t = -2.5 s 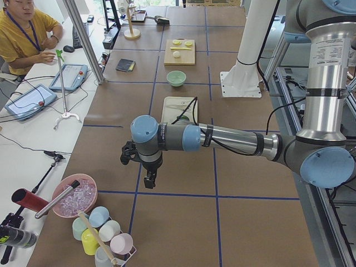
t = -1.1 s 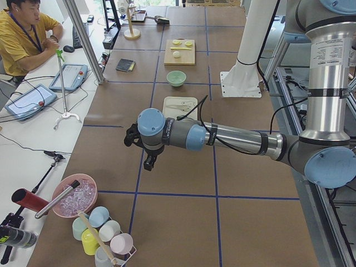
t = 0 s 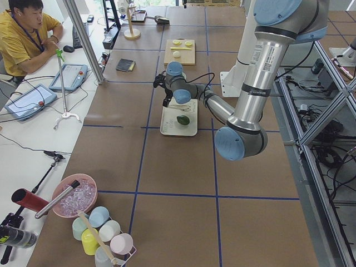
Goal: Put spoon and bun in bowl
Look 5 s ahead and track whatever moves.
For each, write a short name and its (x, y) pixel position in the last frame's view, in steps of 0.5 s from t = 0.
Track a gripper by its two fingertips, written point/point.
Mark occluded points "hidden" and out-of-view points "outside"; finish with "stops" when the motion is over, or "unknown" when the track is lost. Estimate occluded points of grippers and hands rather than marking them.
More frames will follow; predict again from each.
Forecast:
white spoon: (176, 107) (176, 107) (176, 107) (176, 107) (175, 106) (175, 104) (173, 90) (172, 78) (170, 78) (169, 77) hidden
left gripper: (164, 106)/(167, 107) (167, 106)/(169, 107) (170, 107)/(172, 108) (172, 107)/(174, 108) (173, 106)/(175, 107) (174, 104)/(175, 105) (173, 90)/(174, 91) (172, 78)/(173, 79) (171, 77)/(172, 78) (170, 77)/(171, 78) (167, 81)/(169, 82)
right gripper: (184, 8)/(186, 8) (184, 9)/(186, 9) (184, 9)/(186, 9) (184, 9)/(186, 9) (184, 9)/(186, 9) (184, 9)/(186, 9) (184, 10)/(186, 10) (184, 10)/(186, 10) (184, 10)/(186, 10) (184, 12)/(186, 12) (182, 20)/(184, 20)

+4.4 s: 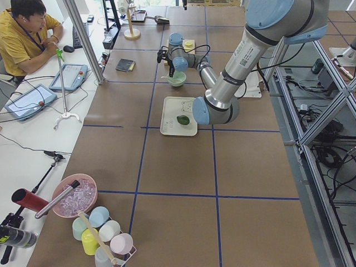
left gripper: (170, 76)/(171, 77) (168, 80)/(170, 81) (165, 84)/(168, 85) (164, 87)/(167, 88) (165, 90)/(167, 91) (165, 90)/(167, 91) (165, 90)/(167, 91) (165, 91)/(168, 92) (166, 91)/(168, 92) stops
right gripper: (184, 11)/(186, 11) (182, 18)/(184, 18) (180, 26)/(182, 26) (178, 36)/(180, 36) (177, 47)/(180, 47) (177, 51)/(179, 51) (176, 54)/(179, 54) (176, 55)/(179, 55) (176, 55)/(179, 55) (176, 55)/(179, 55) (177, 59)/(179, 59)

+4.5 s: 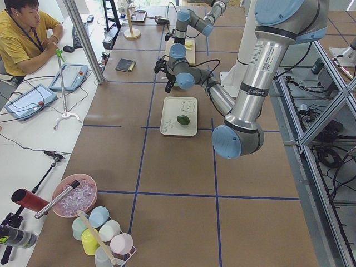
left gripper: (166, 92)/(169, 93) (167, 93)/(169, 94) (167, 95)/(170, 96) (164, 102)/(167, 103) (152, 127)/(155, 128) (140, 152)/(144, 154) (139, 173)/(143, 175) (148, 183)/(152, 185) (151, 186)/(155, 187) (155, 188)/(159, 189) (161, 192)/(165, 192)
right gripper: (176, 55)/(179, 55) (177, 60)/(179, 60) (177, 64)/(179, 64) (177, 64)/(179, 64) (178, 49)/(180, 49) (179, 34)/(181, 34) (181, 21)/(183, 21) (183, 15)/(185, 15) (183, 12)/(185, 12) (183, 9)/(185, 9) (182, 9)/(184, 9)

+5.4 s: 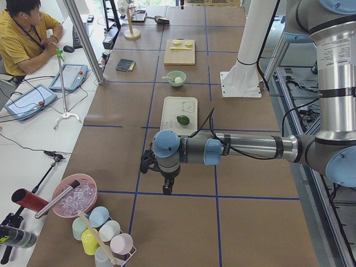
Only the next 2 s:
left gripper: (165, 194)/(169, 195) (167, 195)/(171, 196) (169, 197)/(174, 197) (172, 198)/(176, 199) (172, 198)/(177, 198)

